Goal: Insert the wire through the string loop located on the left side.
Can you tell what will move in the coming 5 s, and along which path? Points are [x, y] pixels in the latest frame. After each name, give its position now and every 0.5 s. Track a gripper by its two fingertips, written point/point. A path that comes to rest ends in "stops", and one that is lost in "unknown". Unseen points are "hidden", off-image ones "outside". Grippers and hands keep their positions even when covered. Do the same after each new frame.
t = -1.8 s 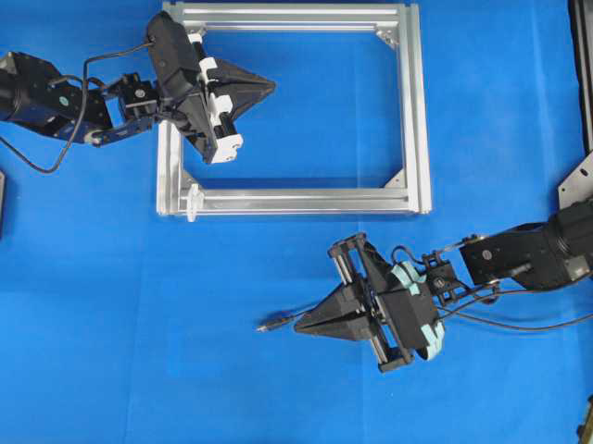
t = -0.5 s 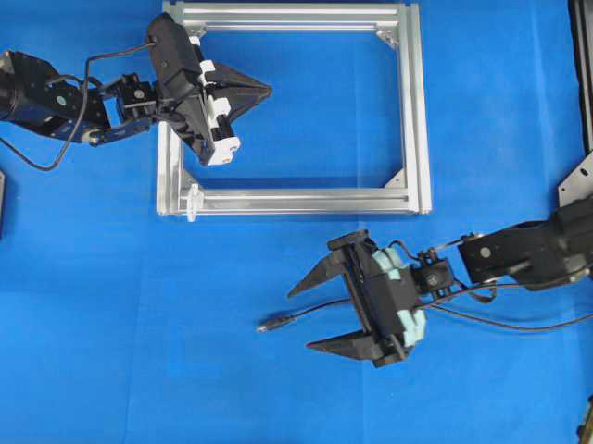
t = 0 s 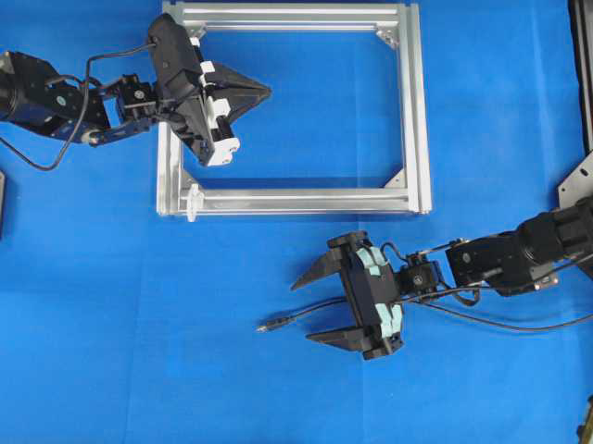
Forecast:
black wire with USB plug: [424, 305] [424, 304] [424, 304] [424, 302] [424, 300] [424, 297] [423, 292] [421, 242] [416, 234] [405, 232] [397, 236]
robot's right gripper: [309, 344]/[296, 289] [310, 315]/[309, 312] [310, 314]/[309, 313] [313, 312]/[313, 310] [314, 311]/[314, 310] [314, 311]/[314, 310] [311, 298]/[311, 297] [302, 210]/[302, 209] [301, 195]/[301, 194] [264, 194]/[264, 193] [251, 200]/[251, 199]

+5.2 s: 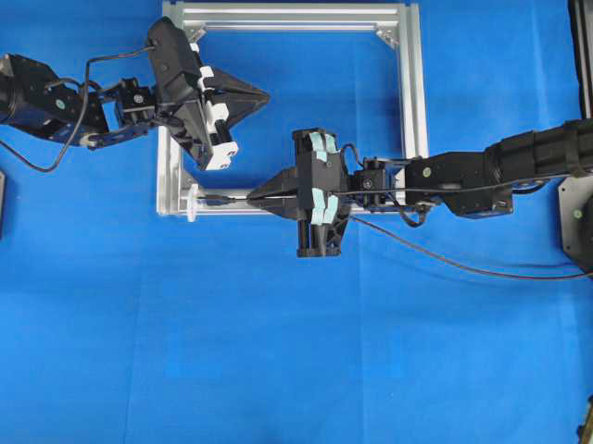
black wire with USB plug: [397, 238] [397, 238] [397, 238] [397, 238] [396, 238] [381, 244] [369, 243] stops
robot's left gripper: [267, 97]/[269, 100] [267, 97]/[269, 101] [267, 97]/[269, 101] [267, 97]/[269, 101] [268, 97]/[269, 101] [267, 97]/[269, 101] [267, 97]/[269, 101] [260, 98]/[262, 101] [196, 105]/[197, 109] [162, 119]/[163, 122] [151, 191]/[150, 195]
robot's right gripper: [250, 202]/[250, 201] [250, 202]/[250, 201] [250, 202]/[250, 201] [250, 202]/[250, 201] [250, 202]/[250, 201] [219, 200]/[219, 199] [199, 199]/[199, 197] stops

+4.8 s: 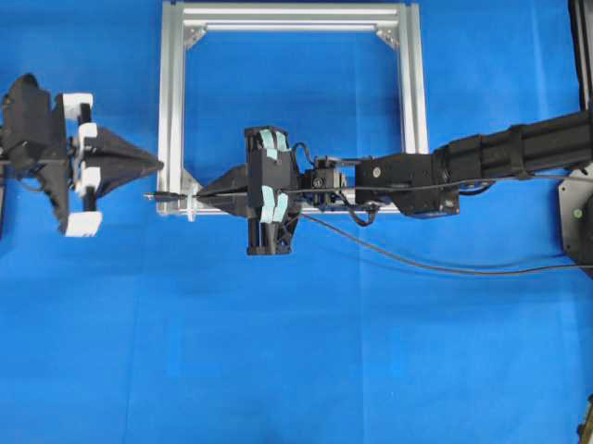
black wire with USB plug: [368, 244] [368, 244] [368, 244] [368, 244] [368, 244] [368, 244] [368, 245] [368, 246] [368, 247] [359, 245] [337, 255]
robot's left gripper: [159, 166]/[159, 170] [151, 192]/[151, 197] [152, 169]/[149, 225] [166, 169]/[165, 230] [179, 174]/[181, 231] [180, 173]/[181, 231] [181, 198]/[181, 206] [182, 198]/[182, 205] [183, 197]/[183, 205] [164, 197]/[164, 204] [124, 197]/[124, 204]
robot's right gripper: [199, 199]/[199, 198] [200, 199]/[200, 198] [200, 200]/[200, 198] [199, 200]/[200, 198] [200, 200]/[200, 198] [200, 200]/[200, 199] [201, 200]/[201, 199] [203, 202]/[203, 200] [204, 233]/[209, 173] stops

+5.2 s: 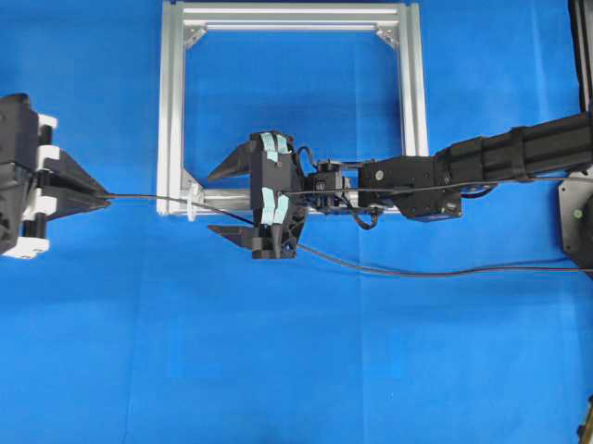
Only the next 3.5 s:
black wire with USB plug: [329, 258] [313, 255] [310, 253] [315, 255] [320, 257] [324, 259] stops
robot's left gripper: [108, 196]/[107, 204] [75, 192]/[75, 200] [69, 195]/[68, 204] [71, 191]/[69, 207] [73, 170]/[66, 229] [74, 161]/[65, 223] [68, 149]/[57, 213] [68, 148]/[56, 213]
robot's right gripper: [205, 234]/[210, 173] [205, 233]/[211, 173] [205, 233]/[211, 173] [205, 234]/[211, 173] [205, 233]/[210, 172] [196, 219]/[201, 151] [198, 206]/[204, 132] [198, 205]/[204, 129]

